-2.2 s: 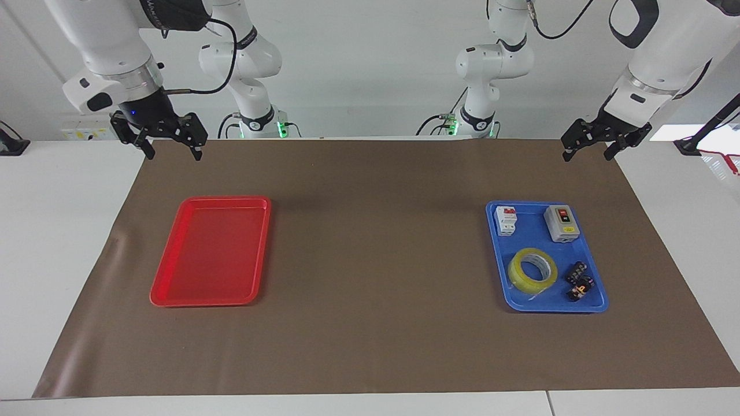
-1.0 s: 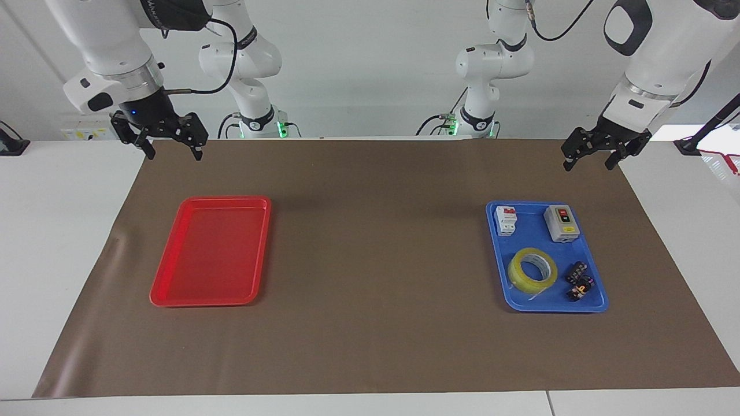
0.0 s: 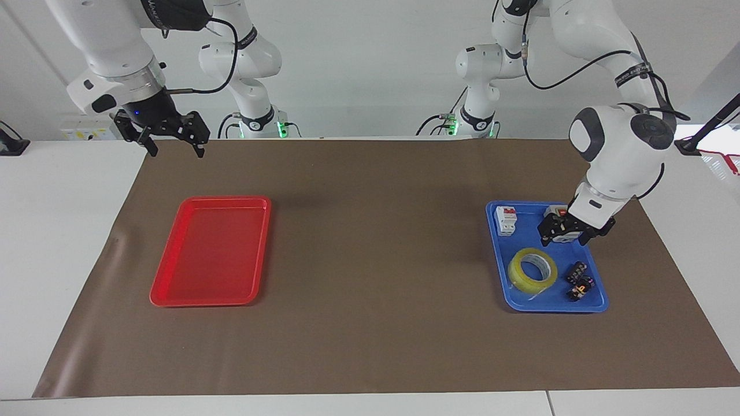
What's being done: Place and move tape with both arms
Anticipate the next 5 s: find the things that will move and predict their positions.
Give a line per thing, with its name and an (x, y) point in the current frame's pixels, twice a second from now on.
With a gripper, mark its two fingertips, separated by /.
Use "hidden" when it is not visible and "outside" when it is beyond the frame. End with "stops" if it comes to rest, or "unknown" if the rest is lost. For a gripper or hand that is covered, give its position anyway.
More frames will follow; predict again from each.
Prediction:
yellow tape roll: (533, 270) (533, 270) (533, 270) (532, 267) (500, 238) (415, 235) (393, 248) stops
robot's left gripper: (547, 242)/(581, 241) (531, 265)/(563, 264) (532, 270)/(557, 269) (545, 268)/(552, 268) (515, 238)/(522, 237) (429, 233)/(437, 233) (403, 246)/(410, 245) (404, 249)/(413, 247) (412, 245)/(443, 237) (458, 231)/(490, 220) (523, 211)/(557, 205)
robot's right gripper: (156, 153)/(200, 154) (157, 153)/(200, 155) (157, 153)/(200, 155) (157, 153)/(200, 155) (157, 153)/(200, 155) (157, 153)/(201, 155) (157, 153)/(201, 155) (157, 153)/(201, 155) (157, 154)/(201, 155) (199, 171)/(242, 168) (301, 213)/(339, 207)

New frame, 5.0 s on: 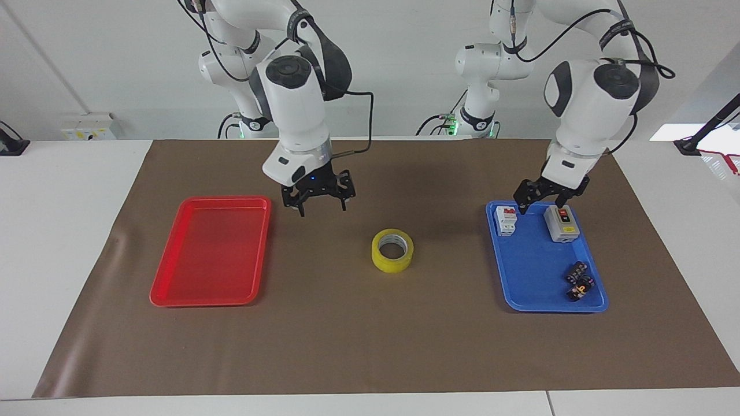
yellow tape roll: (392, 251) (392, 251) (392, 251) (392, 251) (384, 249) (372, 246) (282, 243) (223, 244) stops
robot's left gripper: (523, 211)/(557, 205) (561, 195)/(596, 190) (569, 178)/(606, 173) (566, 168)/(602, 163) stops
robot's right gripper: (301, 213)/(339, 207) (351, 244)/(385, 238) (360, 253)/(392, 247) (361, 260)/(390, 253) (370, 259)/(380, 257) (350, 253)/(357, 252) (259, 251)/(268, 250) (198, 254)/(206, 252) (198, 252)/(205, 249) (198, 252)/(206, 249) (180, 253)/(213, 244)

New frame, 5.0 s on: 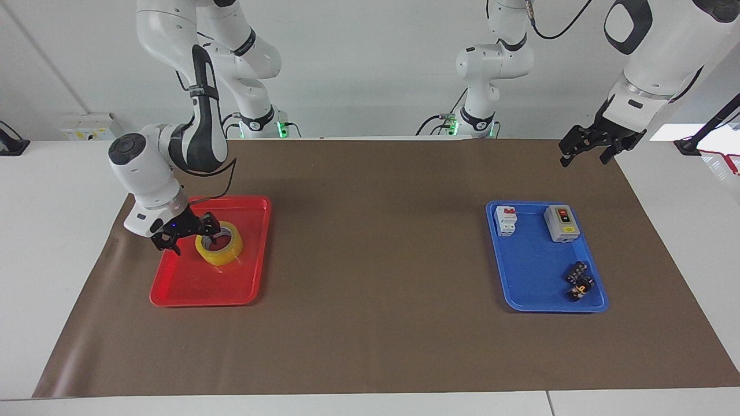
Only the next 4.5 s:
robot's right gripper: (180, 253)/(213, 244) (178, 241)/(216, 240) (153, 190)/(195, 195) (142, 156)/(184, 163) (158, 154)/(200, 160) stops

